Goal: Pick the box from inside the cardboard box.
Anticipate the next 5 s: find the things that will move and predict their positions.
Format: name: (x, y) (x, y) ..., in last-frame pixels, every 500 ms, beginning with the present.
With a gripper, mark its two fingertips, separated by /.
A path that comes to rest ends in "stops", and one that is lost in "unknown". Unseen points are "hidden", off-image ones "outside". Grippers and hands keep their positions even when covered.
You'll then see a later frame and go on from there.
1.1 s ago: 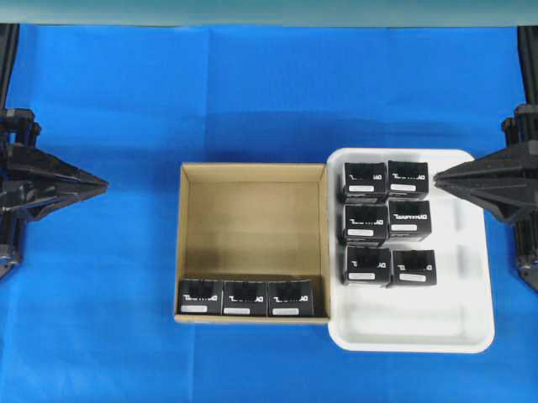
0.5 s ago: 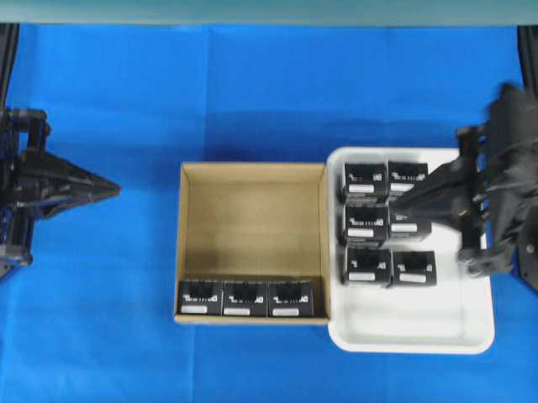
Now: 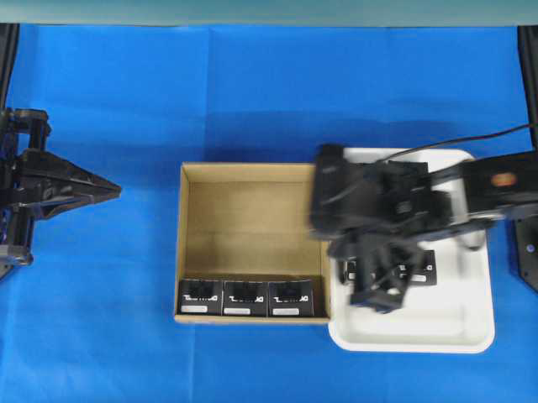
small black box with white label: (291, 298) (291, 298) (291, 298) (291, 298) (291, 298) (290, 292) (289, 269) (291, 261) (292, 260) (291, 258) (303, 241)
robot's right gripper: (332, 258)/(332, 255) (300, 283)/(302, 257) (280, 300)/(287, 243) (283, 308)/(283, 254) (286, 320)/(283, 266) (287, 305)/(287, 253) (286, 277)/(285, 226) (286, 275)/(285, 223) (290, 285)/(283, 231) (292, 288)/(282, 238) (285, 262)/(280, 227)

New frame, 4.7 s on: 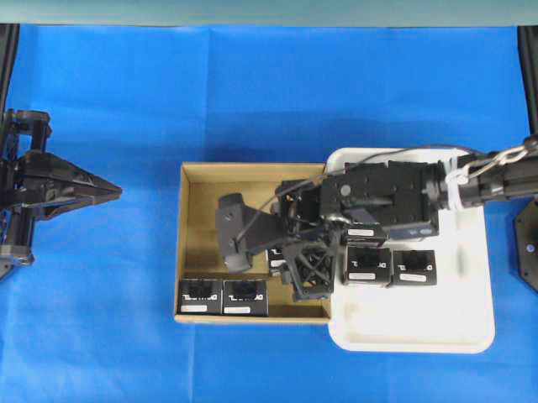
small black box with white label: (289, 255) (313, 232) (340, 263) (368, 295) (374, 302) (373, 302) (370, 306) stops
robot's right gripper: (285, 276)/(279, 243) (309, 255)/(305, 216) (386, 333)/(380, 293) (367, 328)/(363, 292) (368, 328)/(364, 293) (366, 328)/(362, 293) (366, 337)/(360, 284) (360, 338)/(353, 283) (353, 319)/(348, 258) (369, 301)/(363, 237) (382, 284)/(374, 218)

